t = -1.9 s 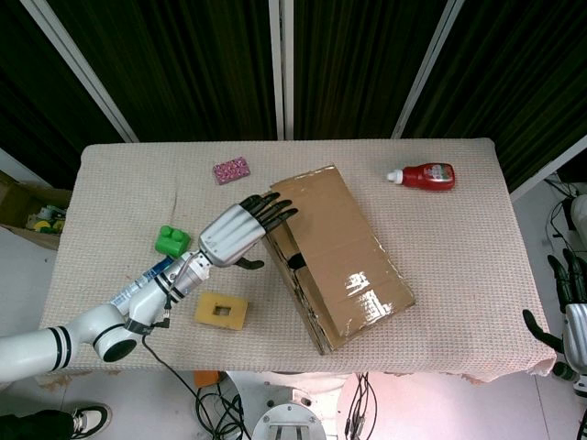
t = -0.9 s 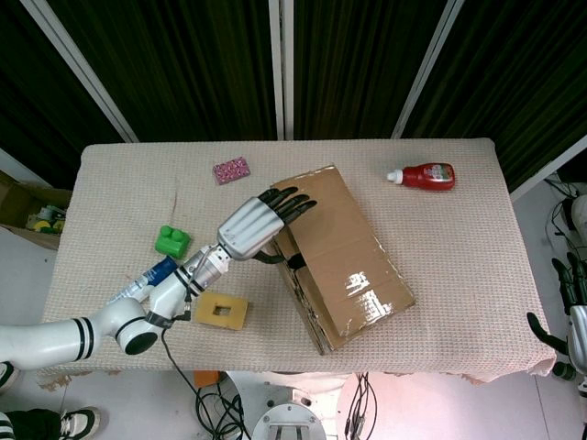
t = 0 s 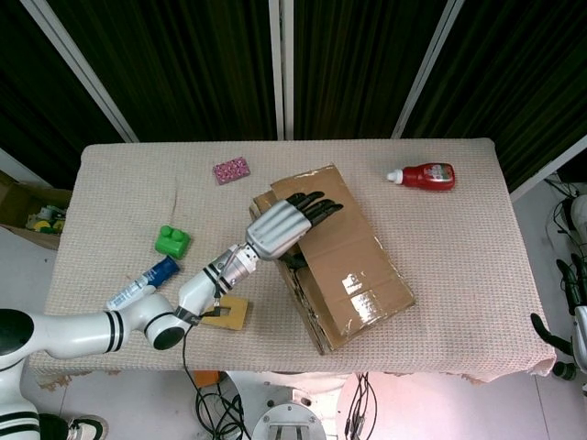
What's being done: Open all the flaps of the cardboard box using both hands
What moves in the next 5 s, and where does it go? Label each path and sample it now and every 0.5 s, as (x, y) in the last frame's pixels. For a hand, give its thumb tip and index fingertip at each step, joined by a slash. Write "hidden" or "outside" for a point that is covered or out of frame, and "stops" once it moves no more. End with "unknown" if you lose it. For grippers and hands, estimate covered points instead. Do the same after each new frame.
brown cardboard box: (333, 257) (333, 255) (338, 252) (346, 248) (338, 256) (335, 257) (333, 258) (333, 258) (331, 254) (329, 251) (327, 242)
left robot hand: (310, 262)/(343, 206) (334, 248)/(371, 189) (374, 233)/(411, 169) (416, 233)/(451, 167) (424, 236)/(456, 170) (377, 240)/(395, 170) (340, 246)/(351, 177) (327, 253)/(342, 193) (325, 247)/(344, 195) (325, 229)/(345, 181) (315, 171)/(318, 122)
right robot hand: (533, 314)/(559, 260) (536, 314)/(561, 260) (542, 315)/(569, 261) (548, 315)/(577, 261) (551, 315)/(580, 261) (541, 313)/(568, 259) (535, 313)/(559, 258) (534, 312)/(557, 258) (535, 312)/(559, 258) (532, 311)/(555, 258) (532, 311)/(554, 258)

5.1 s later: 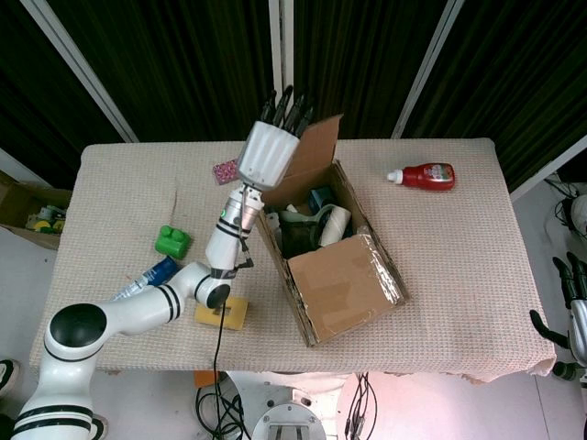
brown cardboard box: (327, 240) (328, 250) (328, 250) (328, 250) (328, 250) (328, 250) (331, 255) (338, 259) (338, 261) (337, 262) (340, 267)
left robot hand: (312, 158)/(312, 108) (271, 137)/(259, 75) (161, 204)/(140, 149) (106, 251)/(80, 195) (84, 270)/(57, 214) (85, 271)/(61, 215) (87, 273)/(63, 216) (88, 270)/(64, 215) (94, 271)/(71, 217) (98, 273)/(75, 219) (99, 275)/(76, 220)
right robot hand: (532, 311)/(554, 258) (532, 305)/(555, 252) (494, 277)/(487, 230) (426, 251)/(404, 222) (379, 244)/(354, 223) (364, 251)/(343, 234) (363, 248)/(349, 236) (381, 250)/(359, 240) (391, 272)/(367, 260) (400, 298)/(368, 282) (411, 322)/(370, 296)

